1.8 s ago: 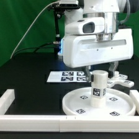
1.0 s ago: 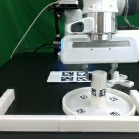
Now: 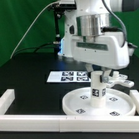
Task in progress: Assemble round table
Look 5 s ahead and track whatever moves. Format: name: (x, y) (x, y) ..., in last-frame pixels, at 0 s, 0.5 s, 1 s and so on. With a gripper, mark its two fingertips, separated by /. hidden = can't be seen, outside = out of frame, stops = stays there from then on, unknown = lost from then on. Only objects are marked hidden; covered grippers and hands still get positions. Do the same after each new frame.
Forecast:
gripper: (93, 78)/(103, 81) (86, 79)/(109, 79) (87, 81)/(110, 78) (92, 82)/(110, 78) (94, 81)/(107, 79) (92, 81)/(107, 80) (91, 79)/(104, 81) (93, 78)/(102, 81) (88, 78)/(111, 78) (89, 80)/(113, 79) (92, 81)/(111, 78)

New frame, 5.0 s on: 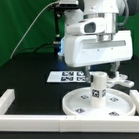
gripper: (92, 81)/(111, 78) (94, 82)/(111, 78) (95, 81)/(108, 79) (92, 81)/(108, 80) (90, 80)/(103, 82) (91, 79)/(100, 82) (98, 78)/(96, 82) (99, 78)/(98, 83) (98, 78)/(110, 82) (91, 80)/(114, 81) (85, 82)/(109, 81)

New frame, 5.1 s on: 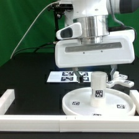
white cylindrical table leg: (99, 87) (96, 86) (98, 86) stops
gripper: (84, 82)/(108, 81) (88, 81)/(103, 81) (92, 81)/(105, 82) (95, 80)/(103, 83) (95, 78)/(105, 83) (100, 65)/(113, 69) (109, 65)/(128, 68) (107, 66)/(130, 67) (116, 66)/(138, 65) (117, 67)/(137, 67) (115, 65)/(135, 65)

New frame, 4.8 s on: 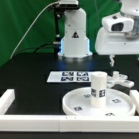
gripper: (116, 66)/(136, 65) (111, 66)/(130, 67) (108, 67)/(126, 68) (108, 69)/(126, 71) (114, 69)/(132, 73) (113, 69)/(131, 72) (113, 70)/(131, 73) (113, 68)/(131, 75) (114, 70)/(132, 74) (112, 73)/(130, 72) (108, 73)/(126, 72)

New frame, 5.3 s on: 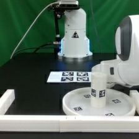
white cross-shaped table base: (117, 80) (117, 80) (117, 80) (115, 74) (99, 51) (90, 42) (80, 47) (67, 53) (53, 64) (48, 58) (47, 74)
gripper: (108, 75)/(125, 74) (107, 75)/(125, 76) (112, 75)/(118, 76) (112, 71)/(118, 71) (94, 47)/(100, 46) (85, 39)/(92, 38) (72, 46)/(79, 45) (63, 50)/(71, 48) (44, 66)/(52, 65) (42, 57)/(50, 57) (38, 82)/(47, 81)

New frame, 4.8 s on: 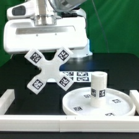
white cross-shaped table base: (50, 70) (43, 79) (35, 88) (31, 94) (32, 96) (33, 99) (33, 100) stops
gripper: (44, 72)/(53, 71) (36, 85)/(45, 85) (31, 95)/(39, 94) (27, 94)/(35, 94) (18, 95)/(42, 95) (21, 93)/(44, 93) (30, 86)/(52, 84) (23, 74)/(48, 71) (21, 75)/(47, 71) (29, 82)/(54, 78) (32, 86)/(56, 79)

